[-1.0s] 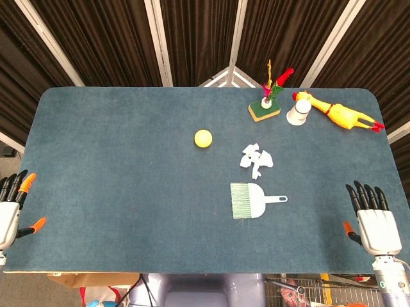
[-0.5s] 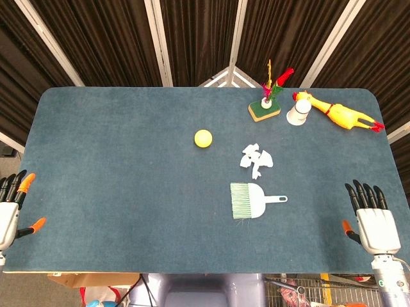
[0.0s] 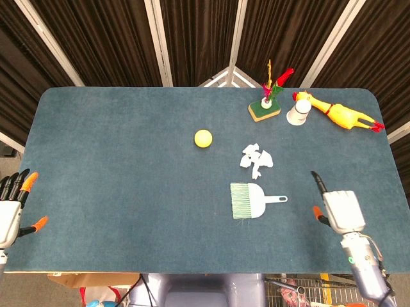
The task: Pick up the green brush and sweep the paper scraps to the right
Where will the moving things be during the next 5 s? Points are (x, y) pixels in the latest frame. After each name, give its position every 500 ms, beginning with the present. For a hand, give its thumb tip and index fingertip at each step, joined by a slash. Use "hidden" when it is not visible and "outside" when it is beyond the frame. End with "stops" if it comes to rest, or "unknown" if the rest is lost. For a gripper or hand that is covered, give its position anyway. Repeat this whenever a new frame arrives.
green hand brush: (254, 200) (254, 200) (254, 200) (254, 200) (254, 200) (254, 201) (252, 190) (247, 178) (247, 166) (265, 156) (303, 145)
white paper scraps: (256, 159) (256, 159) (256, 159) (256, 159) (256, 159) (256, 159) (256, 159) (256, 159) (256, 159) (261, 158) (274, 153)
right robot hand: (315, 207)/(313, 171) (287, 204)/(284, 186) (281, 202)/(278, 188) (281, 203)/(278, 191) (279, 205)/(277, 193) (279, 205)/(277, 194) (277, 193)/(275, 182) (272, 180)/(270, 168) (270, 169)/(268, 157) (285, 159)/(284, 146) (319, 147)/(319, 134)

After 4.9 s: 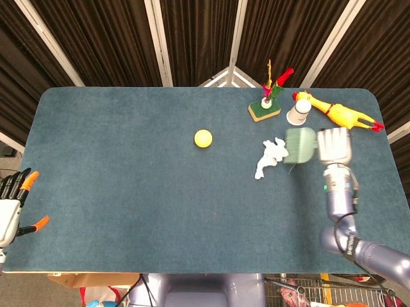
green hand brush: (305, 145) (294, 145) (256, 172) (289, 153) (310, 135) (288, 145) (287, 145) (313, 139) (324, 139) (286, 183) (276, 194)
white paper scraps: (274, 153) (274, 153) (274, 153) (285, 149) (292, 146) (292, 146) (293, 146) (307, 144) (311, 144) stops
right robot hand: (320, 148)/(320, 134) (315, 146)/(314, 132) (270, 171)/(268, 157) (301, 153)/(300, 138) (321, 139)/(321, 124) (302, 146)/(302, 131) (301, 145)/(300, 131) (325, 140)/(326, 127) (338, 143)/(340, 128) (313, 184)/(310, 170) (298, 197)/(293, 174)

